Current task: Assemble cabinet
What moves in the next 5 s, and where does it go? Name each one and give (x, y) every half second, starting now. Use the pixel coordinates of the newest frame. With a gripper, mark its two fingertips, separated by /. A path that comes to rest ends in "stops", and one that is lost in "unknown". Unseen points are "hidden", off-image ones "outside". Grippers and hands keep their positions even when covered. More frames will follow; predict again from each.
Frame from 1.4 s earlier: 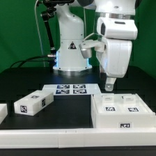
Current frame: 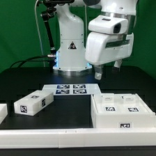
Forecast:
white cabinet body with doors: (121, 112) (121, 112) (121, 112) (121, 112) (121, 112) (121, 112) (121, 112) (121, 112) (122, 112) (122, 111) (121, 108)
gripper: (103, 78)/(114, 72) (97, 79)/(119, 76) (97, 81)/(124, 80) (94, 94)/(123, 93) (96, 96)/(124, 94) (96, 103)/(124, 101) (96, 108)/(125, 106) (98, 108)/(125, 106) (105, 108)/(118, 107) (112, 108)/(112, 108) (111, 98)/(111, 98)

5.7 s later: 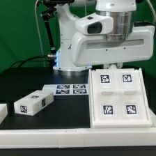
white cabinet body with doors: (118, 99) (117, 97) (114, 95) (118, 96) (121, 96) (122, 99) (122, 101) stops
gripper: (110, 79)/(110, 79) (110, 76)/(110, 76) (107, 68)/(107, 68) (110, 68)/(110, 68) (112, 67)/(112, 67) (114, 70)/(114, 70) (114, 70)/(120, 69) (98, 70)/(124, 68) (63, 78)/(92, 75) (48, 82)/(77, 79) (48, 82)/(77, 79)

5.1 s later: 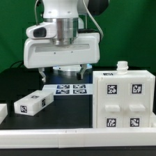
white rectangular cabinet top: (34, 102) (34, 102) (34, 102) (34, 102) (34, 102) (34, 102) (36, 101) (49, 87) (66, 70) (77, 59) (87, 54)
gripper: (48, 82)/(76, 79) (35, 84)/(63, 85) (36, 85)/(61, 87) (21, 89)/(46, 92) (21, 95)/(46, 98) (24, 99)/(46, 102) (27, 100)/(44, 102) (43, 85)/(62, 85) (58, 69)/(78, 68) (65, 61)/(87, 60) (62, 66)/(84, 65)

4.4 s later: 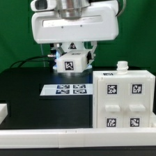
white rectangular cabinet top: (75, 60) (85, 55) (95, 49) (104, 47) (114, 50) (122, 57) (125, 61) (125, 63) (122, 63) (120, 63) (119, 63)
gripper: (67, 59)/(88, 59) (60, 67)/(82, 66) (75, 53)/(99, 52) (92, 47)/(118, 45) (100, 49)/(127, 48) (108, 56)/(136, 54) (110, 61)/(137, 60) (109, 63)/(136, 62) (109, 63)/(136, 62) (107, 63)/(134, 62) (110, 62)/(134, 63)

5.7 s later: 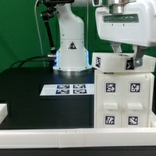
gripper: (120, 61)/(135, 65) (125, 60)/(132, 65) (128, 60)/(132, 65) (127, 50)/(136, 53) (125, 50)/(141, 53) (121, 50)/(155, 49) (117, 51)/outside (120, 51)/(152, 47) (123, 52)/(140, 47) (123, 59)/(129, 53) (120, 65)/(125, 59)

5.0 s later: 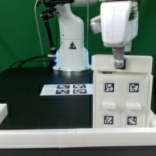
white rectangular cabinet top: (122, 64) (122, 64) (123, 64) (123, 64) (123, 64) (124, 64) (126, 64) (125, 65) (125, 65) stops
gripper: (120, 65)/(125, 59) (118, 65)/(127, 60) (111, 65)/(131, 61) (109, 64)/(134, 62) (111, 63)/(137, 62) (115, 63)/(137, 61) (119, 64)/(131, 63) (124, 64)/(125, 65) (123, 60)/(127, 61) (126, 48)/(133, 44) (120, 53)/(146, 47)

